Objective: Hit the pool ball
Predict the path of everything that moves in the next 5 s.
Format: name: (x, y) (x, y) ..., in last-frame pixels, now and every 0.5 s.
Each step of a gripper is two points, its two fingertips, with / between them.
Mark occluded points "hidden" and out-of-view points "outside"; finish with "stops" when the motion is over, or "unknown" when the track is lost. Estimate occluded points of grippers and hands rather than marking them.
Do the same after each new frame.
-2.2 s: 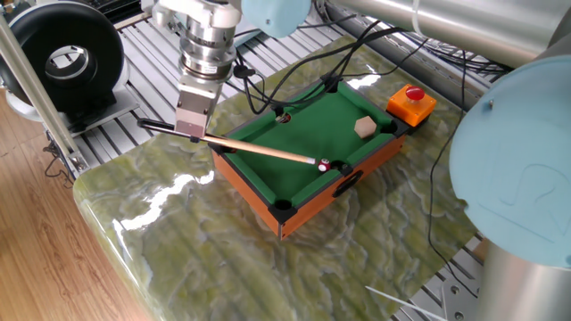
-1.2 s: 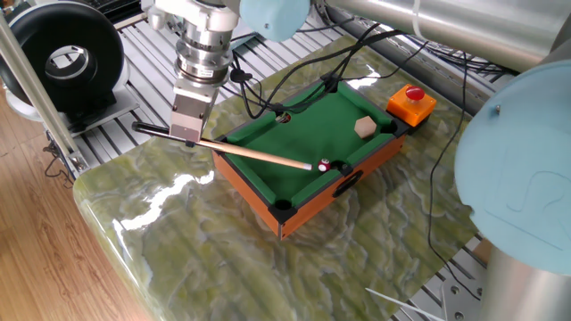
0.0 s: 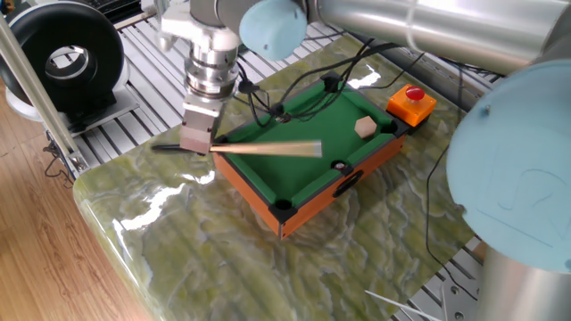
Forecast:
wooden cue stick with black handle: (236, 148) (233, 149) (223, 132) (221, 107) (226, 82) (230, 58) (230, 64) (239, 70) (262, 79) (263, 91) (246, 107)
gripper: (205, 150)/(206, 147) (199, 150)/(200, 148) (182, 137)/(184, 134) (190, 89)/(192, 87) (197, 61)/(199, 59) (199, 54)/(201, 52) (196, 52)/(198, 50) (213, 68)/(215, 67) (237, 71)/(239, 69) (234, 80)/(236, 78) (213, 107)/(214, 105)

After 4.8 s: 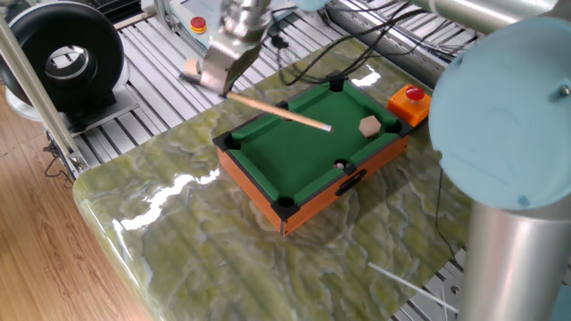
wooden cue stick with black handle: (254, 103) (233, 113) (217, 118) (218, 117) (223, 115) (230, 115) (232, 114) (223, 125) (228, 130) (246, 119) (258, 111)
gripper: (221, 96)/(223, 94) (202, 114)/(203, 112) (185, 124)/(185, 122) (190, 124)/(190, 122) (193, 128)/(192, 126) (206, 125)/(205, 123) (201, 124)/(201, 122) (184, 133)/(184, 131) (196, 142)/(196, 140) (225, 130)/(224, 128) (224, 125)/(223, 123)

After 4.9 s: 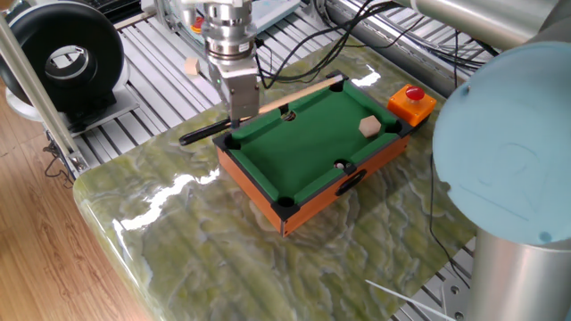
wooden cue stick with black handle: (260, 111) (251, 115) (243, 119) (245, 119) (245, 119) (239, 119) (234, 119) (236, 118) (241, 116) (249, 112) (251, 112)
gripper: (230, 124)/(229, 122) (212, 128)/(211, 126) (214, 131)/(213, 128) (217, 131)/(216, 129) (217, 131)/(216, 129) (211, 129)/(210, 127) (205, 128)/(204, 126) (208, 128)/(207, 125) (215, 126)/(214, 124) (220, 124)/(219, 122) (219, 124)/(218, 121)

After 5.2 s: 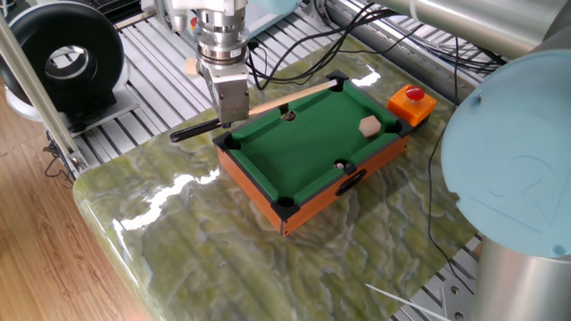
wooden cue stick with black handle: (252, 111) (254, 111) (251, 111) (249, 111) (245, 112) (247, 110) (252, 103) (250, 104) (247, 115) (257, 121) (259, 124)
gripper: (223, 123)/(222, 120) (224, 122)/(224, 120) (222, 122)/(221, 119) (220, 121)/(219, 118) (215, 120)/(214, 118) (217, 119)/(217, 116) (223, 111)/(223, 108) (215, 116)/(214, 114) (215, 123)/(215, 121) (230, 130)/(230, 128) (229, 133)/(229, 130)

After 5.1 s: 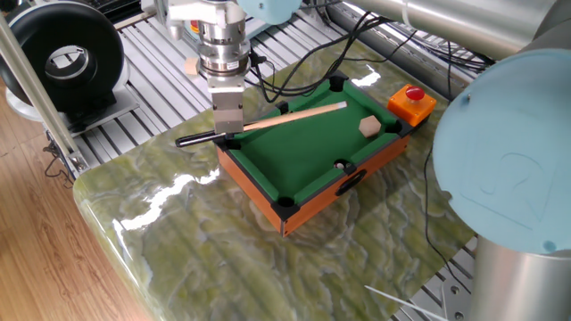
wooden cue stick with black handle: (260, 125) (247, 123) (232, 121) (228, 131) (233, 131) (241, 130) (244, 128) (247, 126) (245, 129) (243, 134) (243, 135)
gripper: (228, 134)/(228, 131) (210, 126)/(211, 124) (199, 128)/(199, 126) (197, 135)/(197, 132) (204, 133)/(203, 131) (213, 133)/(213, 131) (215, 130)/(215, 128) (214, 130)/(213, 124) (210, 134)/(208, 121) (209, 128)/(208, 115) (209, 113)/(208, 100)

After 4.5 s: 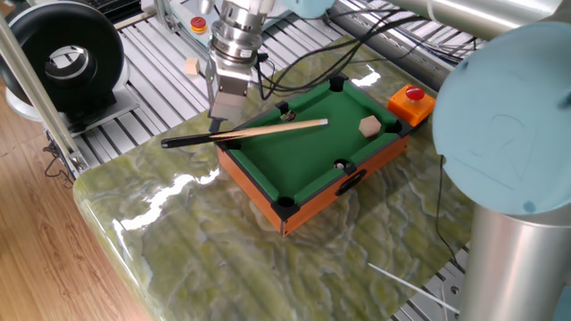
gripper: (209, 130)/(208, 116) (209, 115)/(208, 103) (217, 91)/(217, 84) (216, 80)/(216, 78) (221, 78)/(223, 76) (248, 76)/(250, 74) (251, 80)/(254, 78) (238, 82)/(241, 80) (225, 76)/(227, 74) (236, 76)/(239, 74) (255, 76)/(258, 74)

